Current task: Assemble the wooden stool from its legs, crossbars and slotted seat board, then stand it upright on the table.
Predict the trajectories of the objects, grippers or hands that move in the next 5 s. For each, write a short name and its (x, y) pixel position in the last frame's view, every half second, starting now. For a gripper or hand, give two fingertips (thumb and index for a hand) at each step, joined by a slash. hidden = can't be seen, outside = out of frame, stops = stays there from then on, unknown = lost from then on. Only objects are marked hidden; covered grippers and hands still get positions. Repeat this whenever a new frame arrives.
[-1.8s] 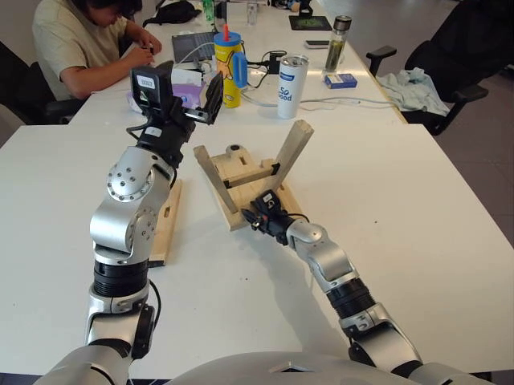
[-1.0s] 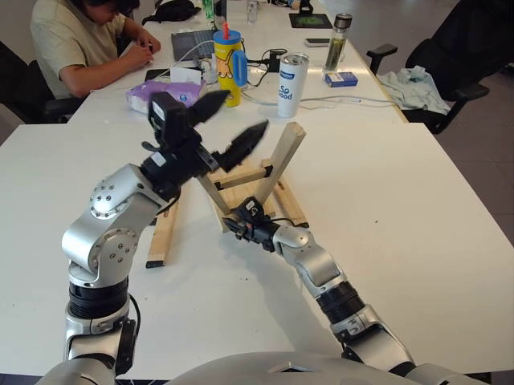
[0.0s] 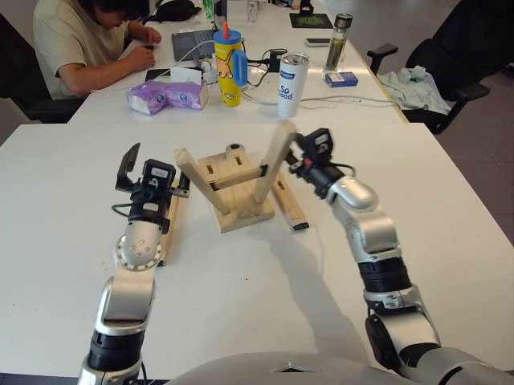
slotted wooden stool seat with attached leg pair: (238, 178) (224, 186) (210, 195) (209, 200) (208, 205) (208, 206) (211, 206) (219, 194) (230, 187) (238, 183) (241, 185)
left gripper: (139, 143)/(186, 163) (94, 137)/(145, 156) (48, 131)/(104, 148) (104, 170)/(141, 194) (161, 210)/(177, 240) (206, 258)/(214, 294) (210, 263)/(222, 297) (200, 225)/(219, 251) (199, 205)/(220, 229) (183, 186)/(211, 208) (146, 170)/(185, 188)
right gripper: (284, 147)/(294, 133) (259, 157)/(269, 144) (235, 168)/(244, 155) (251, 182)/(259, 169) (267, 196)/(275, 184) (266, 199)/(269, 185) (264, 219)/(264, 205) (256, 236)/(257, 222) (276, 206)/(284, 195) (288, 187)/(299, 179) (286, 184)/(299, 178)
hand on the right: (150, 40)/(156, 43) (150, 41)/(156, 46) (150, 43)/(156, 48) (148, 42)/(154, 47) (145, 42)/(152, 45) (149, 42)/(155, 45) (151, 46)/(156, 52) stops

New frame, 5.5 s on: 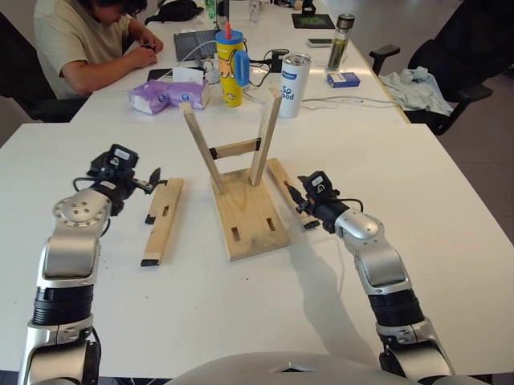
short wooden crossbar with black ends: (155, 203) (156, 203) (157, 203) (157, 203) (156, 203) (147, 186) (203, 89) (256, 110) (271, 122) (277, 128) (297, 152)
slotted wooden stool leg: (162, 222) (167, 223) (172, 223) stops
left gripper: (108, 154)/(160, 168) (116, 172)/(163, 185) (123, 190)/(167, 201) (131, 204)/(170, 213) (145, 207)/(162, 209) (137, 191)/(153, 192) (190, 96)/(206, 106) (243, 111)/(257, 124) (255, 124)/(268, 138) (249, 127)/(265, 142) (223, 128)/(251, 150)
right gripper: (284, 181)/(298, 176) (283, 186)/(295, 180) (281, 190)/(293, 184) (279, 193)/(291, 187) (284, 181)/(296, 177) (302, 166)/(314, 163) (285, 105)/(293, 103) (289, 77)/(297, 78) (294, 77)/(300, 79) (297, 91)/(303, 91) (310, 122)/(316, 120)

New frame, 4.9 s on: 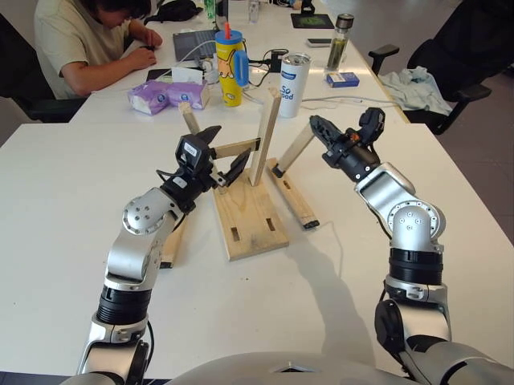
short wooden crossbar with black ends: (296, 148) (301, 165) (298, 165) (298, 165) (302, 171) (304, 171) (301, 172) stops
left gripper: (222, 126)/(251, 148) (226, 136)/(254, 157) (226, 136)/(253, 157) (222, 135)/(250, 155) (218, 134)/(247, 153) (218, 136)/(246, 154) (219, 137)/(247, 155) (219, 137)/(247, 154) (224, 143)/(251, 162) (237, 162)/(262, 183) (247, 215)/(263, 245)
right gripper: (310, 118)/(316, 115) (310, 140)/(316, 138) (305, 140)/(311, 137) (301, 141)/(308, 139) (302, 151)/(308, 148) (302, 170)/(314, 168) (302, 109)/(319, 105) (296, 91)/(314, 88) (301, 117)/(319, 114) (338, 109)/(359, 107) (314, 196)/(341, 188)

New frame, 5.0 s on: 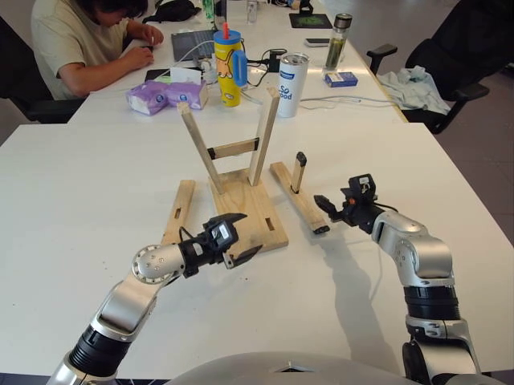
slotted wooden stool seat with attached leg pair: (243, 186) (243, 186) (242, 176) stops
short wooden crossbar with black ends: (299, 172) (299, 172) (299, 172) (324, 127) (366, 64) (332, 105) (319, 127) (299, 145) (245, 134) (215, 132) (227, 153)
slotted wooden stool leg: (300, 198) (300, 198) (299, 198) (306, 151) (307, 80) (274, 138) (265, 168) (254, 184) (208, 168) (182, 161) (192, 176)
left gripper: (247, 215)/(263, 245) (236, 228)/(243, 257) (223, 217)/(232, 245) (223, 169)/(244, 193) (225, 142)/(248, 160) (235, 131)/(246, 137) (243, 135)/(250, 137) (234, 155)/(240, 158) (190, 143)/(196, 148) (167, 139)/(174, 147) (181, 153)/(190, 165)
right gripper: (314, 196)/(341, 188) (291, 204)/(318, 194) (290, 209)/(312, 201) (302, 168)/(321, 165) (309, 119)/(326, 120) (295, 174)/(304, 164) (292, 202)/(297, 186) (299, 194)/(295, 180) (277, 221)/(280, 198) (265, 238)/(274, 209) (274, 231)/(284, 204)

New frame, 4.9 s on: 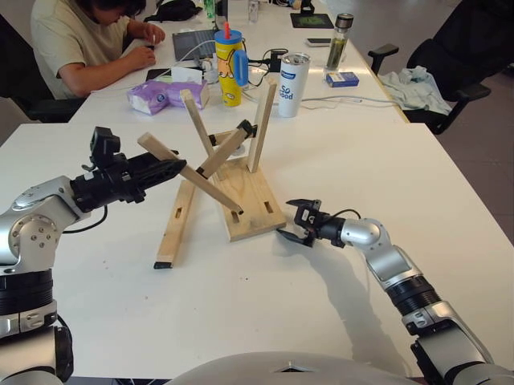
short wooden crossbar with black ends: (225, 150) (234, 164) (247, 176) (243, 182) (240, 187) (237, 192) (232, 192) stops
slotted wooden stool leg: (190, 174) (198, 183) (206, 185) (202, 187) (197, 189) (193, 190) (188, 188) stops
slotted wooden stool leg: (176, 224) (176, 224) (176, 224) (176, 224) (176, 224) (175, 223) (170, 218) (133, 108) (157, 65) (236, 113) (314, 161)
left gripper: (178, 152)/(187, 163) (191, 160)/(200, 172) (206, 165)/(212, 183) (181, 186)/(201, 201) (157, 207)/(189, 218) (140, 225)/(179, 233) (148, 229)/(173, 234) (117, 130)/(146, 135) (133, 93)/(164, 101) (198, 142)/(223, 156) (263, 191)/(282, 211)
right gripper: (275, 229)/(285, 202) (267, 238)/(277, 210) (264, 240)/(275, 213) (259, 243)/(271, 217) (253, 247)/(266, 221) (247, 250)/(261, 224) (243, 251)/(256, 226) (254, 240)/(270, 218) (288, 216)/(294, 200) (330, 189)/(316, 179) (371, 163)/(337, 158)

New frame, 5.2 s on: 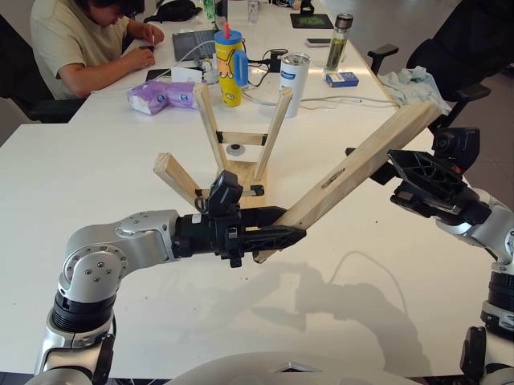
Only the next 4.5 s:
short wooden crossbar with black ends: (230, 192) (230, 192) (230, 192) (229, 192) (228, 192) (227, 192) (225, 191) (220, 190) stops
slotted wooden stool leg: (186, 188) (186, 188) (186, 188) (185, 188) (184, 188) (183, 188) (180, 188) (176, 185) stops
slotted wooden stool leg: (345, 180) (339, 194) (326, 181) (311, 167) (294, 174) (277, 182) (265, 186) (260, 187) stops
left gripper: (289, 211)/(306, 233) (283, 220)/(299, 243) (258, 225)/(276, 249) (235, 229)/(255, 254) (235, 229)/(254, 255) (236, 230)/(253, 257) (238, 229)/(254, 255) (243, 227)/(257, 249) (221, 138)/(246, 169) (205, 87)/(232, 121)
right gripper: (388, 152)/(346, 150) (373, 160)/(350, 157) (348, 153)/(338, 147) (321, 147)/(322, 138) (298, 162)/(299, 148) (275, 177)/(277, 158) (259, 186)/(262, 165) (254, 187)/(257, 165) stops

